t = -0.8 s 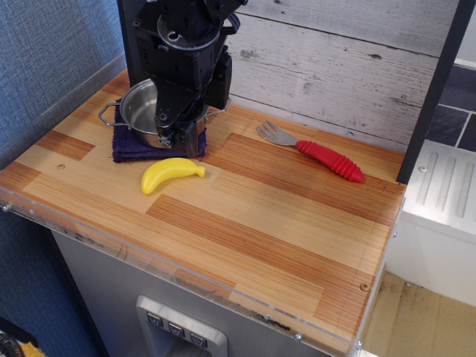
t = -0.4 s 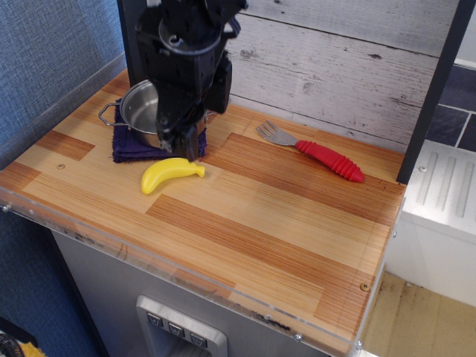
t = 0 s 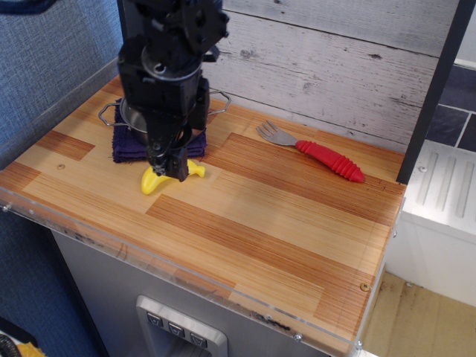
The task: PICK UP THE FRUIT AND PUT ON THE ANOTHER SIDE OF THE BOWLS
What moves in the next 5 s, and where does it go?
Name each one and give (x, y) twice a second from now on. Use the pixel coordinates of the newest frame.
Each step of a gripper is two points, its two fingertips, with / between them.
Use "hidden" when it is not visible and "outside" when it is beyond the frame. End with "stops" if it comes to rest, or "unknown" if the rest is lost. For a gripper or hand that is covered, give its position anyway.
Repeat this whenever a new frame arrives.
yellow toy banana: (170, 172) (170, 172) (170, 172) (170, 172) (170, 172) (171, 174) (176, 180) (190, 190) (195, 161) (194, 110) (176, 88)
black robot gripper: (178, 177)/(198, 128) (163, 179)/(171, 128) (158, 183)/(156, 132) (167, 188)/(158, 140) (176, 193)/(161, 149) (182, 195)/(163, 152) (188, 195)/(173, 164) (198, 200)/(189, 181) (204, 170)/(194, 153) (204, 118)/(194, 101) (184, 97)/(176, 80)

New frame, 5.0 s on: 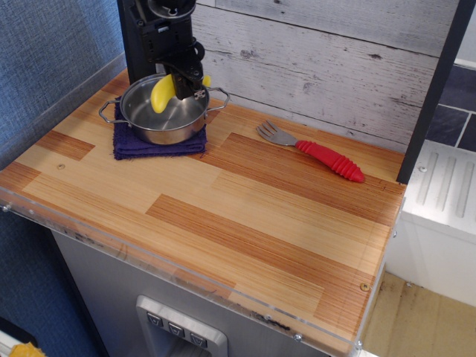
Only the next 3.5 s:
yellow toy banana: (176, 88) (161, 93) (167, 106) (174, 119) (178, 123) (182, 125) stops
steel pot with two handles: (164, 109) (165, 110) (167, 112) (169, 115) (172, 116) stops
black robot gripper: (184, 97)/(176, 80) (170, 101)/(161, 84) (178, 115)/(168, 98) (186, 128)/(176, 111) (189, 117)/(174, 93) (192, 99)/(170, 68) (194, 81)/(170, 45) (196, 67)/(171, 27)

